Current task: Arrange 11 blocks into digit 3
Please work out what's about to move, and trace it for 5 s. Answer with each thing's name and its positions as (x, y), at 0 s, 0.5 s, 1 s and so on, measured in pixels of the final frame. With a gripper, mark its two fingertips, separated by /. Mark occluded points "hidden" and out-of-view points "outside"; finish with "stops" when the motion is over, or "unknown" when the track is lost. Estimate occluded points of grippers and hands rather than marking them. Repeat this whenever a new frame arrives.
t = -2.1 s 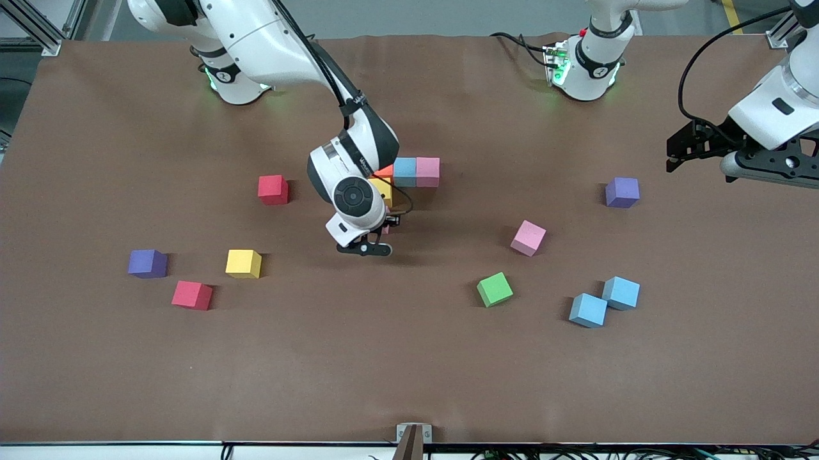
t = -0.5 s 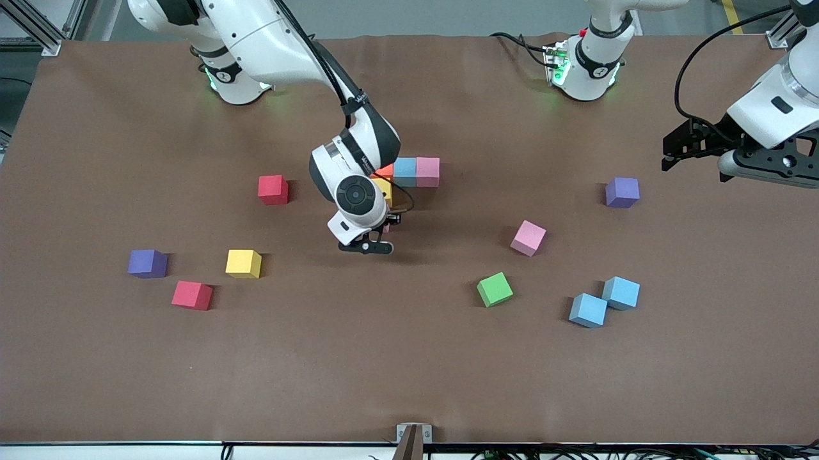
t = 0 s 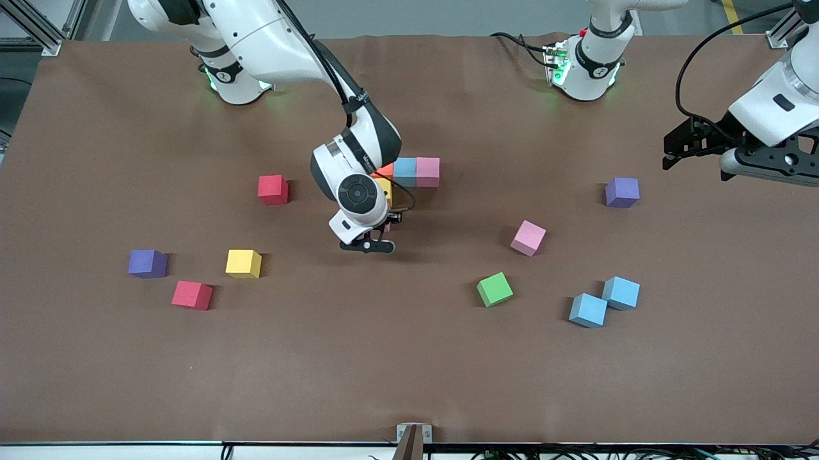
robot's left gripper: (665, 167)/(719, 176) (665, 165)/(719, 175) (665, 164)/(719, 174) (664, 163)/(718, 173) (656, 161)/(709, 173) (649, 160)/(703, 172) (649, 160)/(703, 172) (640, 184)/(691, 192) (549, 267)/(590, 262) (495, 305)/(527, 288) (486, 304)/(515, 286)
robot's right gripper: (368, 219)/(386, 220) (368, 218)/(387, 219) (369, 217)/(387, 218) (369, 217)/(387, 218) (362, 214)/(389, 215) (361, 215)/(395, 216) (310, 236)/(347, 244) (218, 269)/(251, 285) (199, 272)/(236, 272) (210, 270)/(245, 266) (217, 270)/(251, 267)

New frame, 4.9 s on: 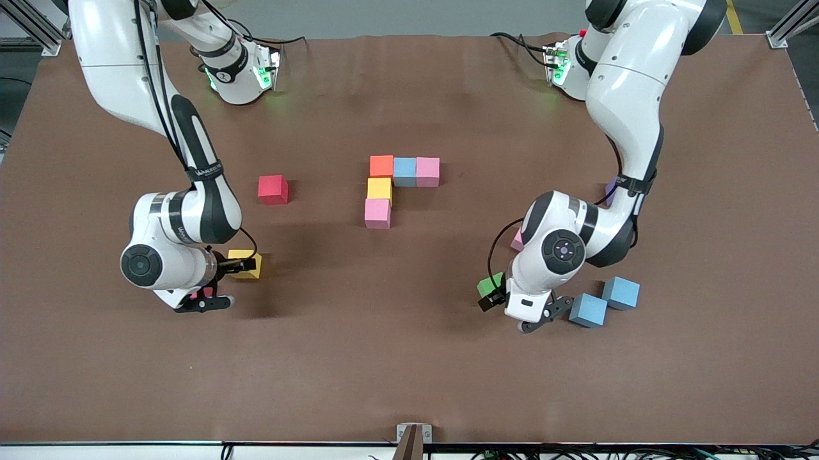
green block: (494, 290) (494, 290) (487, 290) (456, 255) (433, 235) (416, 223) (409, 220) (404, 216) stops
yellow block: (243, 263) (243, 263) (243, 263) (243, 263) (243, 263) (243, 263) (243, 272) (258, 281) (283, 281) (312, 271) (335, 262)
robot's left gripper: (488, 305)/(517, 287) (480, 299)/(506, 282) (481, 296)/(496, 282) (449, 251)/(458, 234) (430, 233)/(430, 214) (415, 231)/(413, 213) (407, 224)/(406, 207) (403, 224)/(402, 206) (402, 224)/(401, 207) (401, 229)/(400, 200) (404, 215)/(407, 184)
robot's right gripper: (215, 270)/(250, 266) (221, 274)/(254, 270) (222, 273)/(255, 270) (224, 268)/(256, 265) (226, 268)/(256, 265) (229, 266)/(254, 264) (231, 270)/(252, 268) (244, 286)/(267, 285) (272, 281)/(294, 282) (300, 272)/(322, 272) (324, 262)/(345, 263)

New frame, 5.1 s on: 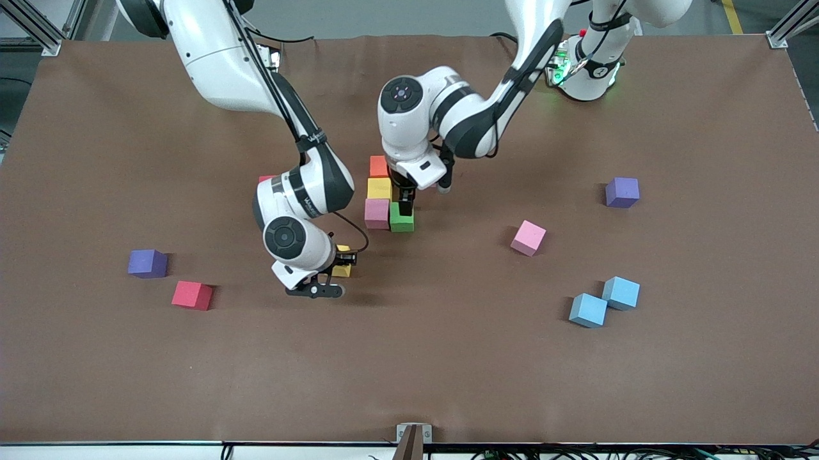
yellow block: (338, 261) (362, 251) (372, 246) (372, 242) (374, 239) stops
pink block: (527, 238) (527, 238) (527, 238) (527, 238) (527, 238) (521, 237) (501, 234) (470, 230) (447, 230) (436, 225) (433, 222)
robot's left gripper: (407, 213)/(410, 181) (479, 227)/(487, 193) (533, 243)/(545, 210) (533, 252)/(547, 222) (533, 257)/(546, 229) (526, 250)/(534, 231) (515, 249)/(521, 232) (476, 238)/(478, 220) (452, 238)/(451, 220) (446, 234)/(443, 217) (441, 229)/(438, 212)
robot's right gripper: (326, 261)/(347, 262) (351, 251)/(372, 252) (363, 245)/(383, 246) (361, 240)/(382, 241) (363, 238)/(384, 239) (364, 237)/(385, 238) (365, 236)/(386, 237) (367, 235)/(388, 236) (365, 234)/(390, 235) (352, 241)/(386, 244) (273, 277)/(308, 289)

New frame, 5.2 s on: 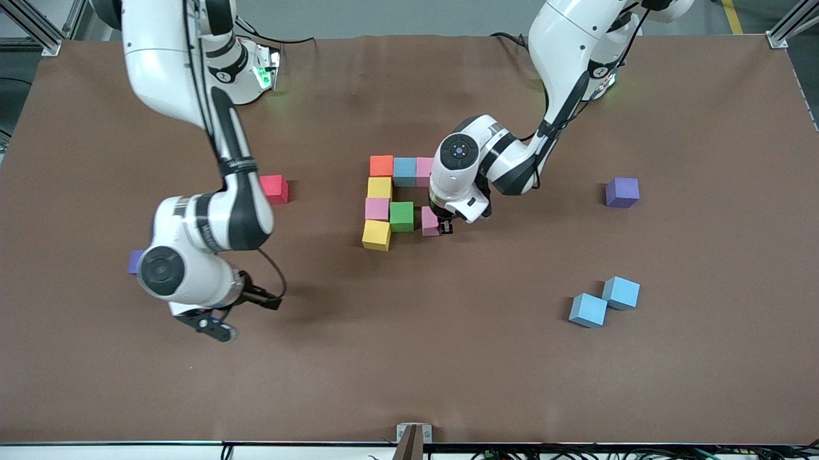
red block: hidden hidden hidden (192, 295) (192, 295) (192, 295) (195, 298) (203, 305) (270, 293) (304, 284) (336, 275)
robot's left gripper: (440, 229)/(439, 212) (437, 226)/(436, 209) (435, 226)/(435, 209) (432, 228)/(431, 211) (432, 231)/(431, 205) (433, 224)/(432, 191) (489, 239)/(494, 203) (571, 285)/(579, 248) (605, 318)/(615, 283) (609, 331)/(617, 297) (602, 332)/(607, 297)
robot's right gripper: (239, 285)/(272, 301) (174, 292)/(207, 304) (150, 296)/(184, 303) (168, 296)/(200, 301) (164, 297)/(198, 302) (167, 295)/(201, 298) (181, 296)/(201, 297) (191, 307)/(210, 307) (261, 295)/(281, 292) (307, 275)/(327, 272) (350, 265)/(369, 265)

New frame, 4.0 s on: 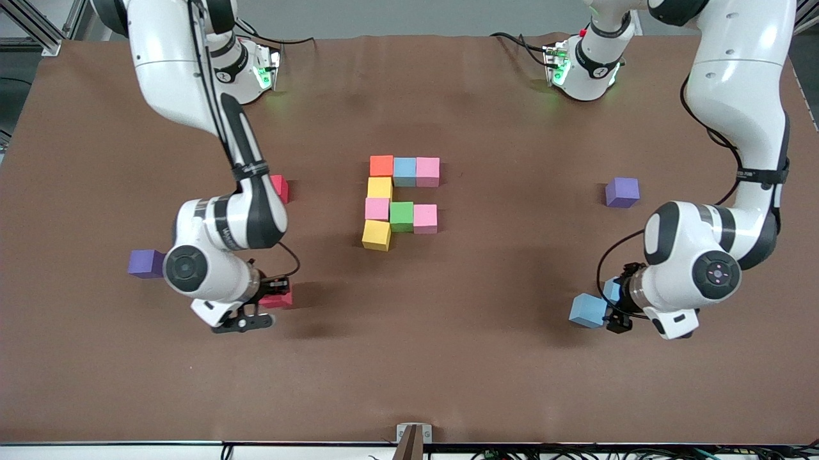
red block: (275, 293) (307, 283) (338, 274) (370, 265) (371, 262) (373, 260) stops
light blue block: (587, 310) (587, 310) (587, 310) (587, 310) (560, 306) (533, 302) (508, 296) (487, 288) (469, 280) (456, 273) (436, 266)
robot's left gripper: (608, 320)/(618, 285) (608, 332)/(616, 297) (602, 332)/(606, 297) (597, 330)/(602, 296) (584, 324)/(586, 302) (547, 318)/(547, 296) (512, 306)/(510, 284) (491, 296)/(487, 274) (479, 290)/(474, 269) (465, 282)/(459, 261) (445, 272)/(440, 252)
robot's right gripper: (265, 293)/(285, 290) (310, 274)/(330, 272) (351, 265)/(370, 265) (359, 264)/(378, 264) (363, 261)/(382, 261) (363, 258)/(382, 258) (365, 256)/(384, 256) (365, 254)/(384, 254) (361, 254)/(388, 254) (344, 265)/(379, 266) (248, 286)/(286, 298)

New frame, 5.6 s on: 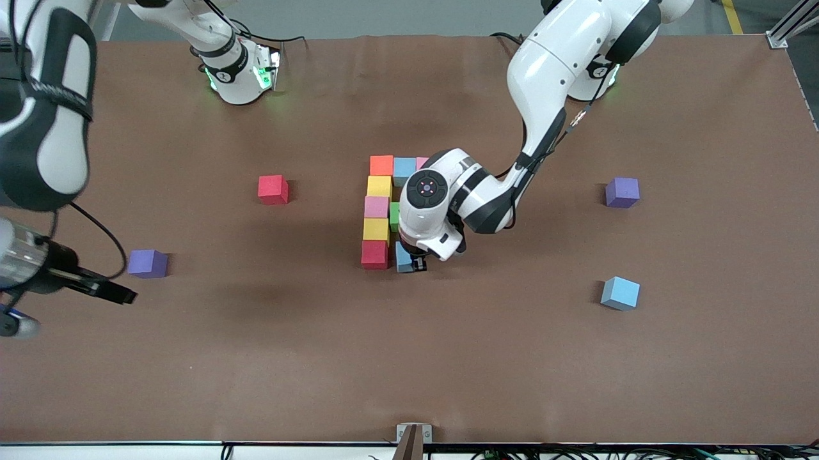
robot's left gripper: (415, 265)/(412, 245) (408, 262)/(406, 242) (406, 261)/(405, 241) (406, 264)/(404, 245) (406, 265)/(404, 245) (402, 268)/(401, 236) (403, 261)/(406, 227) (504, 268)/(513, 231) (586, 263)/(602, 231) (628, 282)/(639, 251) (637, 304)/(643, 272)
robot's right gripper: (94, 282)/(133, 298) (6, 250)/(56, 258) outside/(40, 230) (2, 216)/(53, 221) (2, 208)/(53, 213) (2, 210)/(55, 213) outside/(52, 211) outside/(52, 211) (22, 212)/(77, 211) stops

